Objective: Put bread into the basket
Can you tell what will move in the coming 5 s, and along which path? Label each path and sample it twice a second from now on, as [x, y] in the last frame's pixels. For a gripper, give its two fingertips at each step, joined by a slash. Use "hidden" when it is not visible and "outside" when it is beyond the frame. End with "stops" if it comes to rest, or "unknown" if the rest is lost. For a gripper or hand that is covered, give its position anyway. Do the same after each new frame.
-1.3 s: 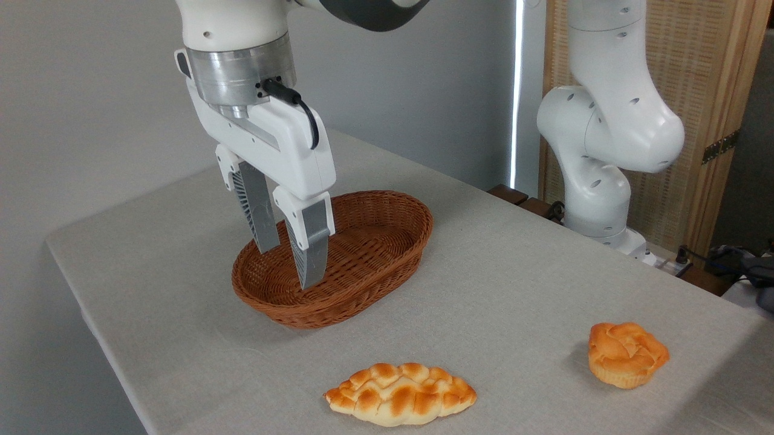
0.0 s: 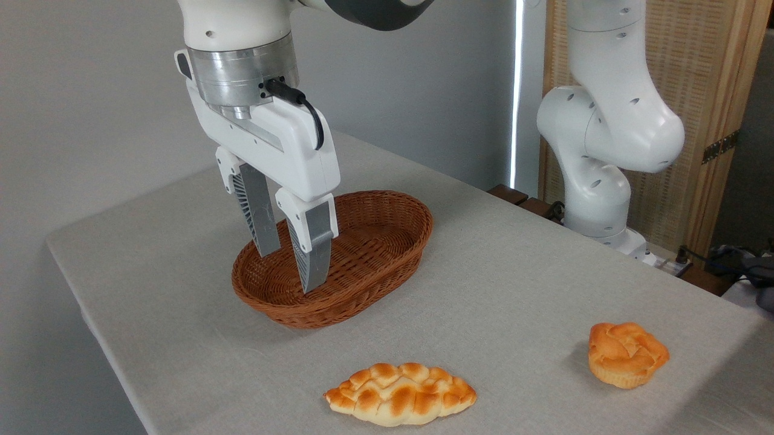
braided bread loaf: [400, 394] [400, 394] [400, 394] [400, 394] [400, 394] [400, 394] [397, 393] [353, 339] [299, 263] [286, 244] [293, 256]
robot gripper: [313, 289]/[271, 253] [313, 286]/[272, 251] [337, 296]/[299, 256] [378, 353]/[356, 305] [403, 404]/[391, 355] [409, 425]/[397, 381] [404, 416]/[397, 385] [367, 353]/[356, 332] [317, 271]/[301, 254] [304, 245]/[284, 224] [312, 249]/[287, 221]

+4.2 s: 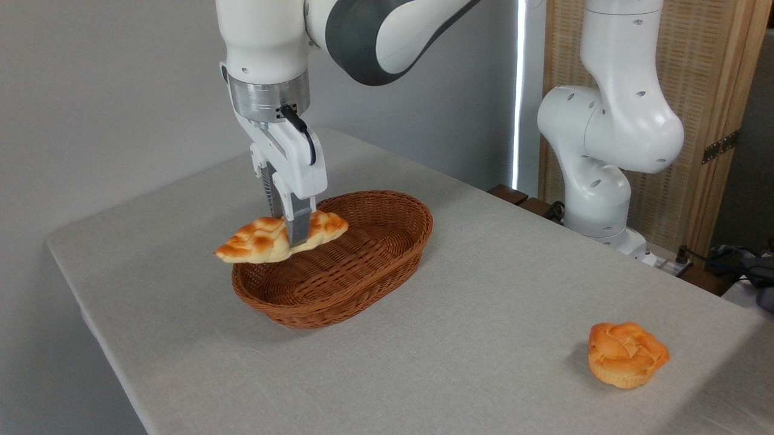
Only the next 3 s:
braided bread loaf: [282, 237] [289, 249] [296, 261] stops
robot gripper: [299, 243]/[282, 226] [307, 247]/[285, 223] [316, 251]/[288, 220] stops

